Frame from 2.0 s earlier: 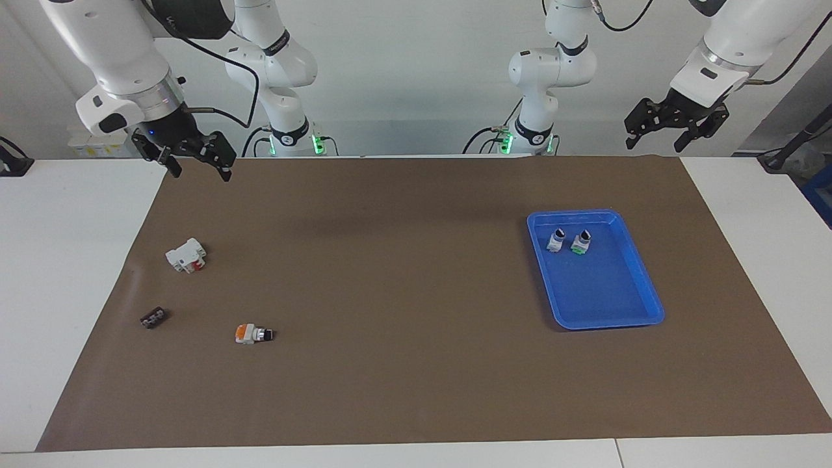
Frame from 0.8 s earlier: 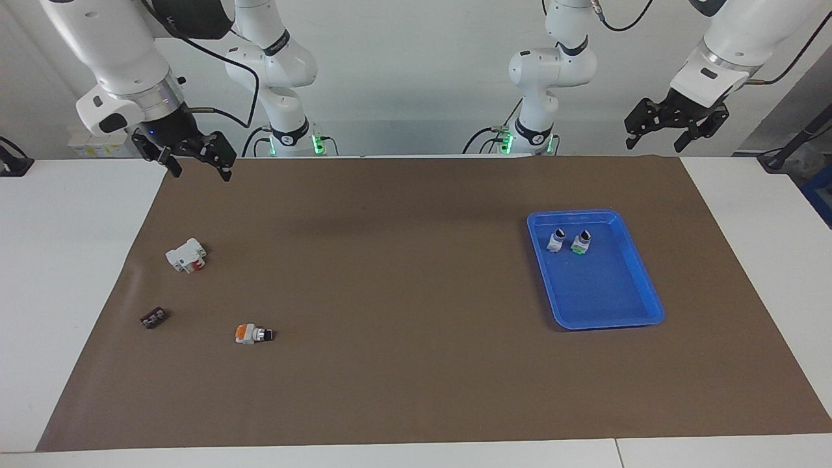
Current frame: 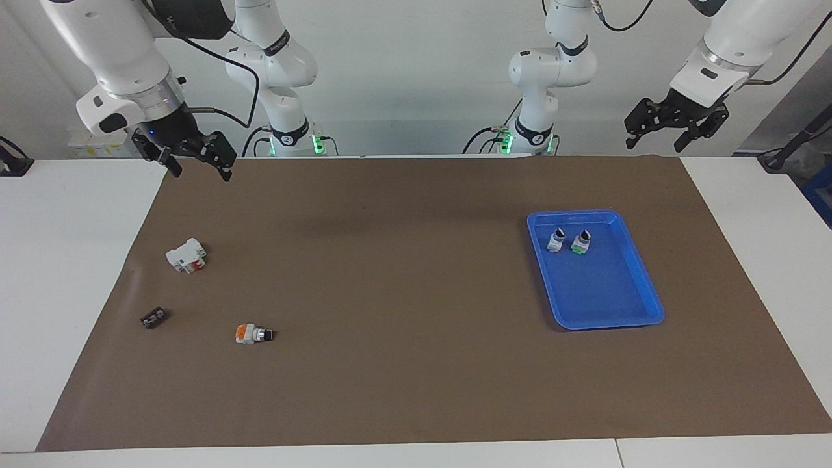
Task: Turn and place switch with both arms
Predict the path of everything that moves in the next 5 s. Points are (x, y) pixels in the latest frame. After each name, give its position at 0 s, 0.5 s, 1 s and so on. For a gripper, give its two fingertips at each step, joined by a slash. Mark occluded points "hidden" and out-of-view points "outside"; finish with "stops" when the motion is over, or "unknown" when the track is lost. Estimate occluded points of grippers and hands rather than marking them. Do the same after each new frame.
white rotary switch with black knob: (254, 334) (254, 334) (254, 334) (254, 334) (254, 335) (256, 334) (292, 303) (375, 239) (449, 181) (470, 169) (489, 157)
robot's left gripper: (632, 145)/(677, 147) (632, 145)/(677, 147) (632, 145)/(677, 147) (632, 145)/(677, 147) (632, 145)/(677, 147) (632, 145)/(677, 147) (632, 145)/(677, 147) (632, 145)/(677, 147) (632, 145)/(677, 147) (616, 140)/(660, 145) (581, 136)/(616, 141)
robot's right gripper: (180, 174)/(226, 178) (197, 214)/(244, 208) (223, 300)/(261, 274) (244, 345)/(260, 311) (242, 352)/(255, 318) (248, 348)/(254, 332) (286, 318)/(287, 302) (376, 258)/(375, 242) (446, 193)/(445, 177) (481, 176)/(481, 161) (487, 172)/(486, 158)

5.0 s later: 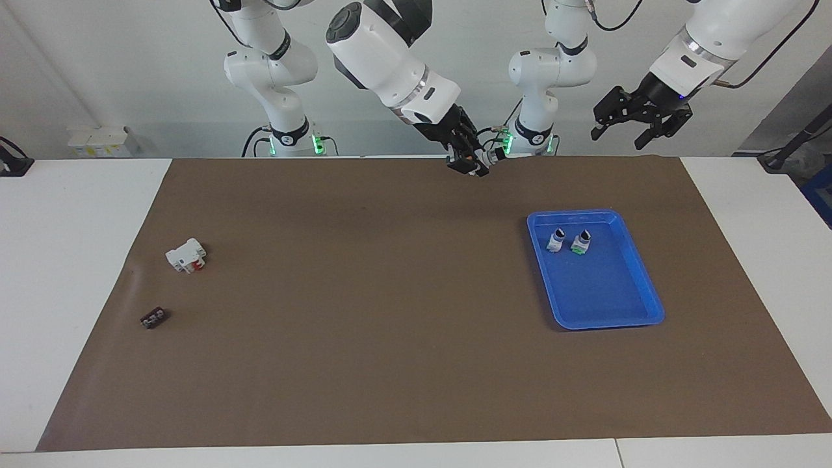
robot's left gripper: (582, 135)/(618, 141) (540, 135)/(570, 144) (515, 141)/(531, 148) (506, 147)/(517, 152) (503, 147)/(510, 151) (503, 152)/(509, 154) (506, 153)/(508, 154) (507, 153)/(508, 152) (505, 155)/(504, 152) stops

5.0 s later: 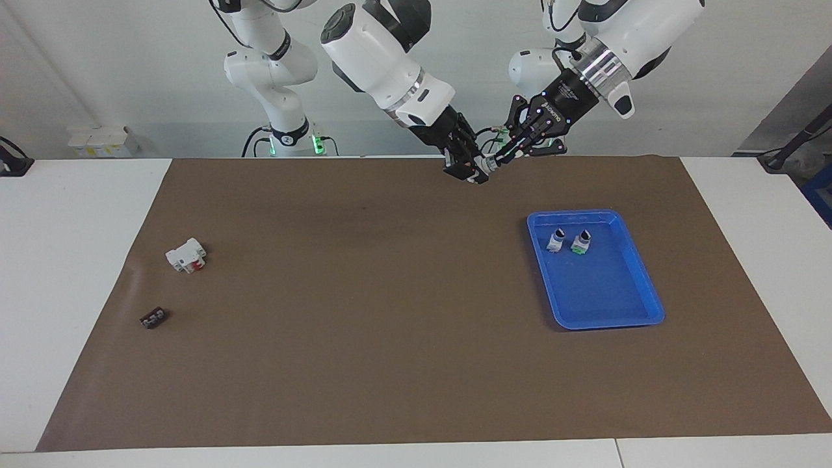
white rotary switch with black knob: (487, 165) (487, 165) (488, 167) (488, 171) (502, 193) (538, 233) (557, 254) (562, 264) (566, 262) (572, 257) (572, 257)
robot's left gripper: (505, 161)/(502, 158) (505, 162)/(502, 158) (505, 163)/(502, 160) (508, 166)/(504, 163) (527, 192)/(523, 189) (559, 224)/(556, 222) (575, 256)/(573, 254) (572, 258)/(572, 255) (575, 256)/(576, 255) (580, 250)/(583, 250) (581, 247)/(588, 247)
robot's right gripper: (484, 181)/(485, 166) (484, 181)/(485, 167) (485, 183)/(485, 168) (482, 185)/(485, 153) (460, 182)/(467, 147) (397, 195)/(412, 159) (324, 225)/(354, 196) (235, 243)/(284, 221) (167, 224)/(222, 213) (175, 190)/(225, 191) (151, 175)/(202, 177)

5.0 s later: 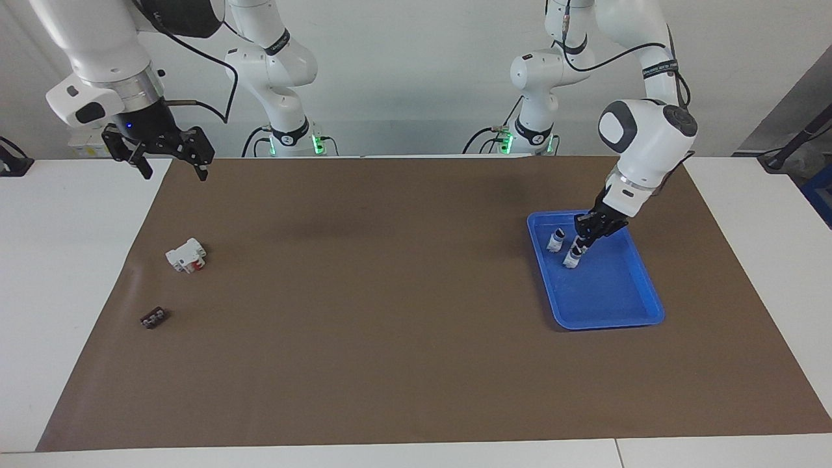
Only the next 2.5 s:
robot's left gripper: (582, 247)/(587, 246) (588, 237)/(623, 239) (609, 202)/(653, 207) (624, 166)/(672, 170) (632, 154)/(678, 158) (634, 148)/(680, 151)
robot's right gripper: (151, 178)/(203, 179) (158, 169)/(207, 173) (165, 170)/(213, 173) stops

